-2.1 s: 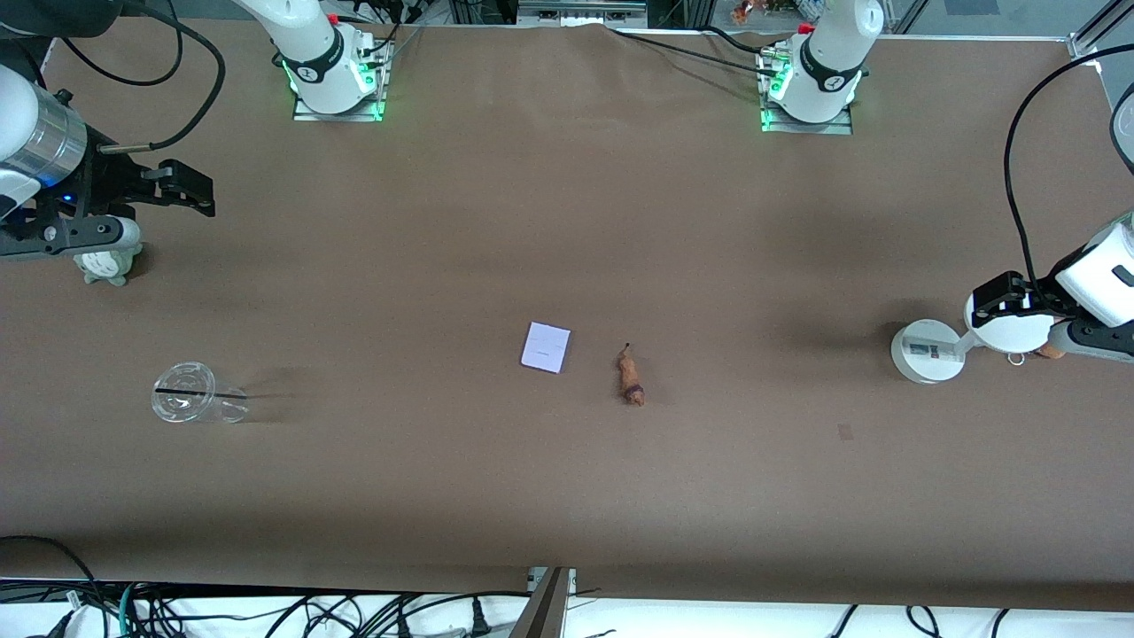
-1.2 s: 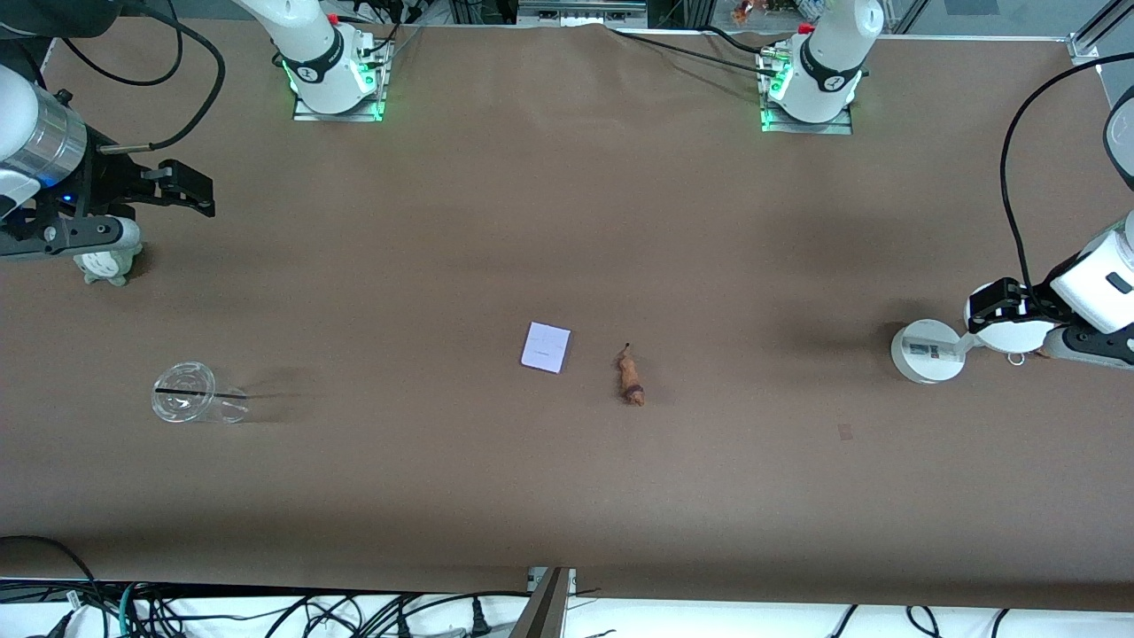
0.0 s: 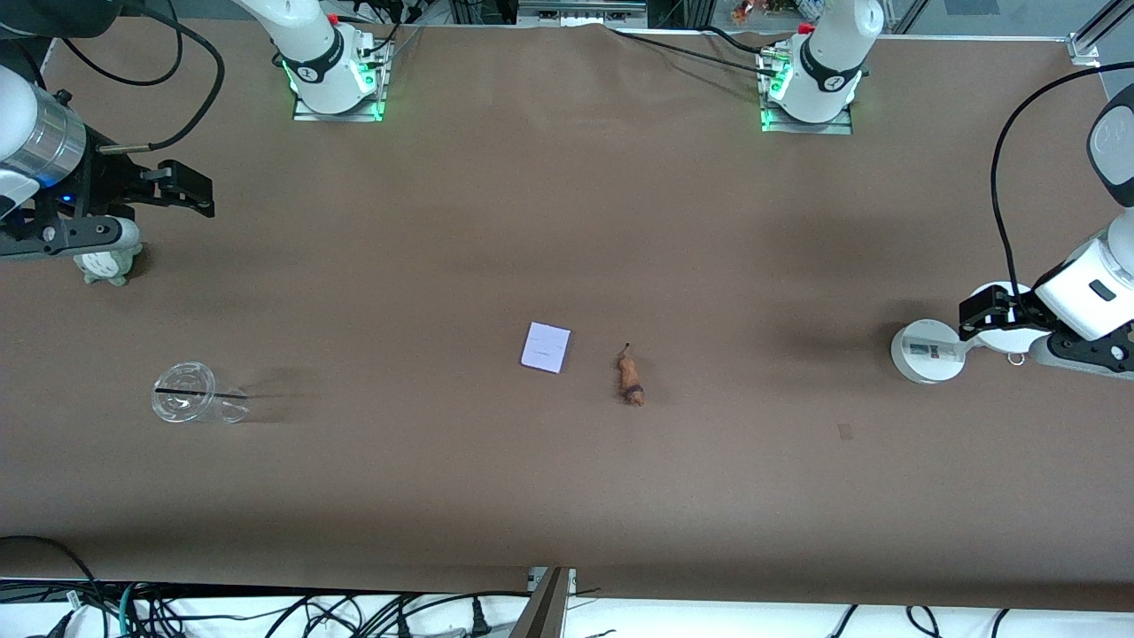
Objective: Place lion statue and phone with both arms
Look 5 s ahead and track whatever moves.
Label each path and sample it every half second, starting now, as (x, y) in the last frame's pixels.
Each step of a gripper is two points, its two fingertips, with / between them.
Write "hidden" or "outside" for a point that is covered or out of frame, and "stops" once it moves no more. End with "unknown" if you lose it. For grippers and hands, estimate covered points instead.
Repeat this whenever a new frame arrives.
robot's left gripper: (967, 331)/(1041, 344) (968, 331)/(1043, 344) (969, 331)/(1043, 343) (969, 331)/(1044, 343) (969, 331)/(1044, 343) (969, 331)/(1044, 343) (970, 331)/(1044, 343) (971, 331)/(1046, 342) (972, 331)/(1046, 342) (970, 331)/(1045, 342) (937, 331)/(1010, 342)

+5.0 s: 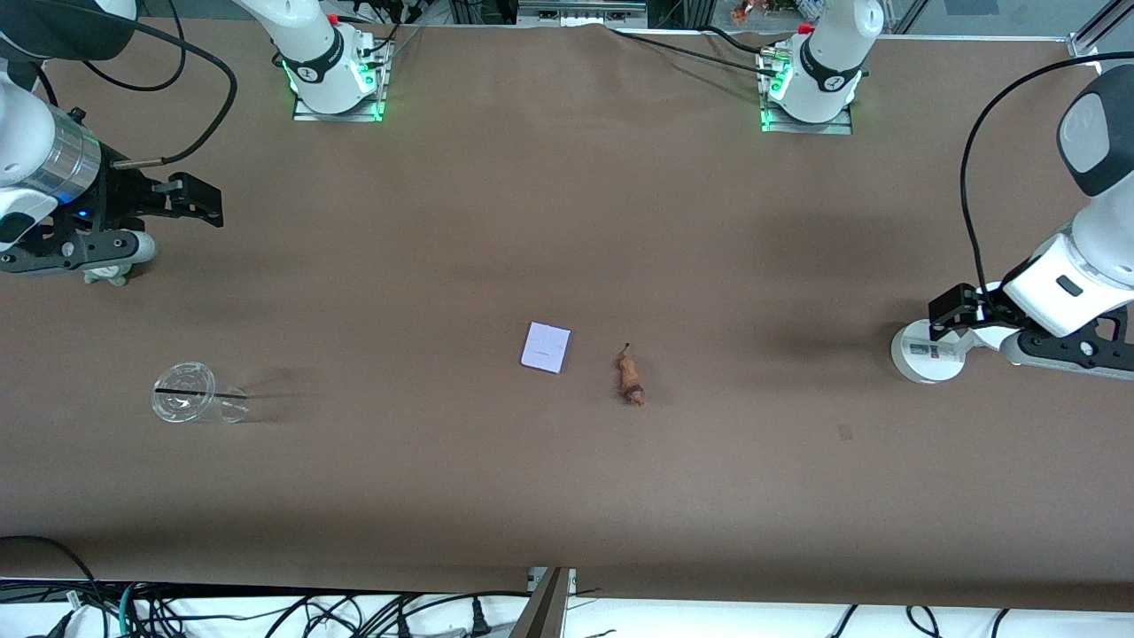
lavender folded phone: (546, 347) (546, 347) (546, 347) (546, 347) (546, 347) (546, 347) (546, 347) (546, 347) (546, 347) (546, 347) (518, 354)
robot's left gripper: (935, 331)/(1008, 342) (860, 331)/(928, 334) (678, 341)/(737, 334) (617, 372)/(667, 360) (614, 385)/(661, 374) (626, 388)/(652, 382) (666, 407)/(685, 403) (747, 405)/(768, 403) (803, 403)/(823, 403) (824, 401)/(844, 401) (828, 400)/(848, 400)
robot's right gripper: (146, 229)/(217, 220) (159, 242)/(227, 232) (170, 254)/(237, 244) (183, 283)/(248, 274) (251, 330)/(309, 324) (330, 354)/(384, 351) (431, 356)/(481, 362) (502, 355)/(546, 367) (519, 349)/(562, 363) stops

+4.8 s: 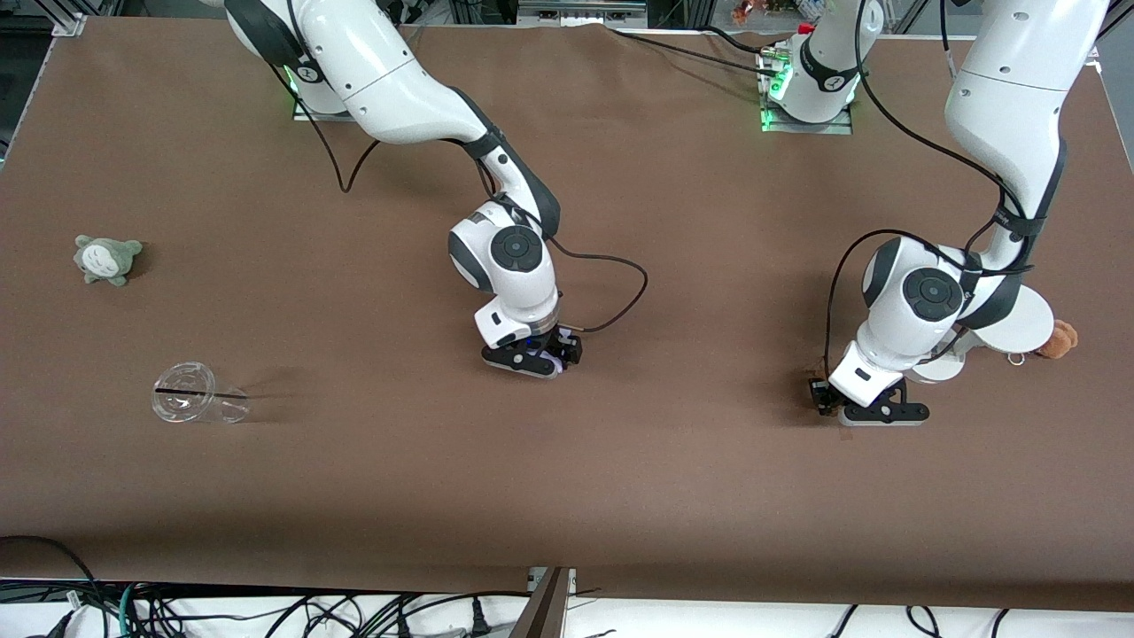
lavender folded phone: (546, 347) (476, 364) (406, 382) (337, 399) (317, 401) (297, 404) (291, 404) stops
robot's left gripper: (828, 400)/(847, 400) (826, 399)/(850, 399) (817, 399)/(869, 399) (826, 367)/(884, 367) (908, 334)/(976, 335) (1027, 280)/(1106, 283) stops
robot's right gripper: (523, 353)/(564, 363) (510, 365)/(548, 372) (403, 399)/(446, 401) (314, 412)/(357, 409) (292, 413)/(335, 409) (272, 417)/(315, 414) (269, 417)/(311, 415) (258, 418)/(305, 415) (260, 425)/(311, 421) (242, 396)/(301, 389) (174, 310)/(244, 303)

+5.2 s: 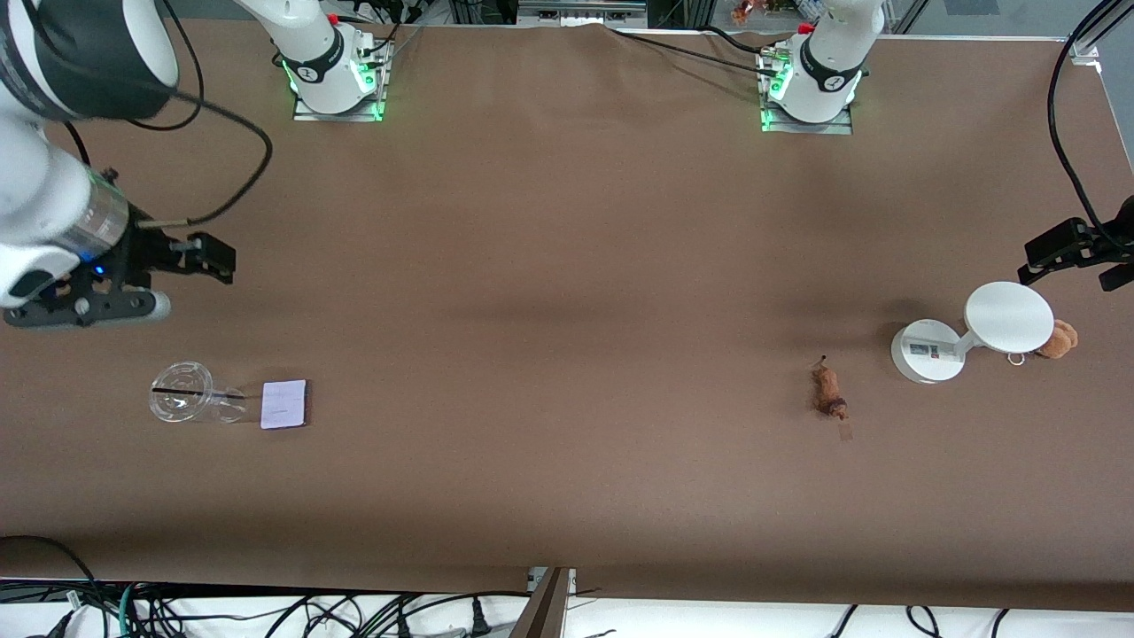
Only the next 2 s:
robot's left gripper: (1027, 275)/(1107, 279) (1016, 276)/(1093, 281) (1014, 277)/(1091, 282) (1009, 280)/(1085, 285) (978, 282)/(1052, 291)
robot's right gripper: (152, 281)/(226, 276) (99, 215)/(176, 211) (116, 204)/(187, 194) (104, 196)/(174, 188) (99, 209)/(169, 202)

